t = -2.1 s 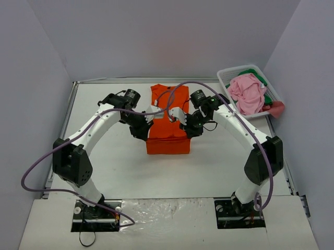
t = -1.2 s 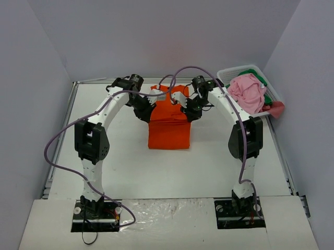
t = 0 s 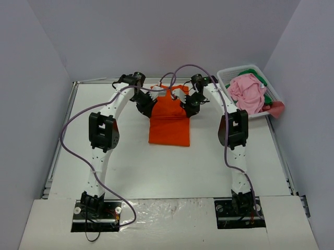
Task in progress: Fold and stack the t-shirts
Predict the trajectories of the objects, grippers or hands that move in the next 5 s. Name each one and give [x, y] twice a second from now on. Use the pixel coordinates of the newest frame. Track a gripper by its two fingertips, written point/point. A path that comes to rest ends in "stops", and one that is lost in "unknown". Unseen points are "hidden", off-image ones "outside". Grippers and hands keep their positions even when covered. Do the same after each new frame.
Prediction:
orange t-shirt: [170, 116] [170, 116] [170, 116] [170, 116] [170, 116] [170, 116] [170, 116] [169, 117] [167, 120] [167, 121] [166, 122]
robot's left gripper: [151, 117]/[151, 118] [148, 113]/[150, 117] [142, 114]/[145, 119] [148, 136]/[150, 142] [150, 135]/[151, 141] [149, 140]/[150, 146] [151, 141]/[151, 143] [151, 143]/[152, 145] [148, 148]/[149, 149] [150, 149]/[150, 150] [147, 150]/[148, 152]
robot's right gripper: [188, 117]/[188, 116] [188, 120]/[189, 112] [192, 114]/[196, 105] [198, 131]/[204, 123] [203, 134]/[210, 127] [203, 134]/[210, 127] [203, 134]/[210, 127] [203, 136]/[209, 128] [200, 145]/[203, 133] [188, 150]/[189, 139] [182, 150]/[182, 141]

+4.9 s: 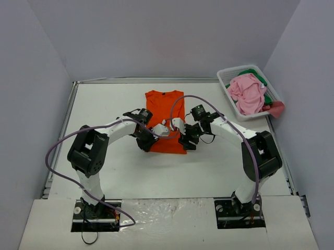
orange t-shirt: [166, 122] [166, 123] [166, 122] [166, 122] [166, 122] [166, 122] [165, 122] [168, 127] [169, 136] [168, 135] [167, 133]
robot's left gripper: [148, 150]/[148, 151] [149, 151]/[150, 153] [152, 149]/[153, 150] [151, 150]/[152, 151] [151, 150]/[151, 151] [150, 150]/[151, 151] [150, 150]/[151, 151] [148, 150]/[148, 152] [145, 160]/[145, 161] [144, 153]/[144, 154] [143, 139]/[144, 141]
robot's right gripper: [183, 149]/[184, 140] [182, 149]/[182, 139] [187, 147]/[188, 140] [186, 152]/[186, 147] [184, 156]/[184, 151] [183, 157]/[183, 151] [182, 152]/[182, 150] [185, 155]/[185, 154] [190, 160]/[190, 158] [188, 150]/[188, 149] [187, 138]/[187, 137]

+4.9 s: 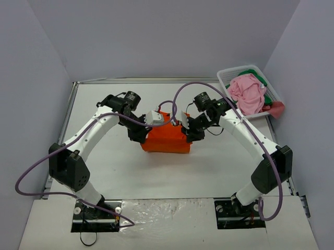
orange t-shirt: [166, 133] [168, 132] [168, 130] [168, 129] [169, 128] [169, 126] [169, 124] [169, 122] [173, 120] stops
robot's left gripper: [143, 142]/[144, 143] [145, 133]/[145, 134] [146, 123]/[146, 124] [148, 117]/[148, 118] [148, 116]/[149, 118] [148, 116]/[149, 117] [148, 115]/[148, 116] [146, 111]/[147, 114] [141, 92]/[144, 95] [127, 119]/[131, 121] [102, 111]/[108, 111]
robot's right gripper: [187, 142]/[187, 140] [188, 130]/[188, 129] [188, 122]/[188, 120] [188, 115]/[188, 114] [187, 114]/[187, 113] [186, 113]/[186, 112] [184, 113]/[184, 112] [185, 113]/[187, 105] [190, 88]/[199, 79] [184, 110]/[185, 109] [176, 125]/[177, 121]

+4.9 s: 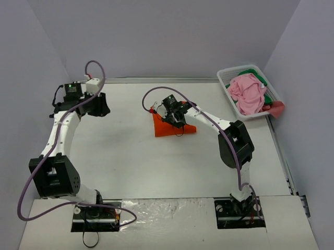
orange t-shirt: [174, 119] [174, 119] [174, 119] [174, 119] [173, 119] [172, 119] [172, 119] [164, 117] [141, 110] [108, 101] [101, 100]
robot's left gripper: [105, 110]/[111, 111] [111, 119]/[116, 118] [113, 119]/[118, 117] [116, 122]/[121, 120] [134, 127]/[138, 120] [153, 127]/[157, 117] [162, 124]/[164, 121] [158, 122]/[158, 121] [134, 112]/[135, 111] [94, 107]/[96, 107] [87, 104]/[89, 104]
robot's right gripper: [177, 125]/[178, 123] [161, 133]/[163, 126] [159, 139]/[161, 133] [158, 136]/[159, 134] [157, 132]/[157, 131] [157, 131]/[158, 130] [159, 131]/[159, 130] [180, 150]/[182, 134] [205, 148]/[210, 134] [209, 147]/[216, 134] [213, 146]/[221, 134]

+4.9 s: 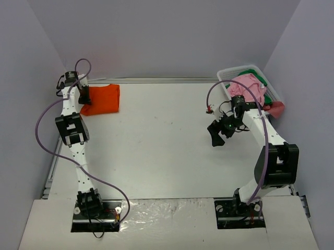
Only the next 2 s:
orange t-shirt: [101, 100] [98, 98] [96, 97] stops
robot's left gripper: [89, 105]/[91, 105] [83, 103]/[85, 103] [73, 101]/[85, 101] [69, 87]/[81, 87] [106, 111]/[119, 120]
robot's right gripper: [213, 145]/[221, 134] [212, 146]/[221, 135] [212, 146]/[221, 136] [211, 147]/[220, 136] [210, 132]/[221, 121]

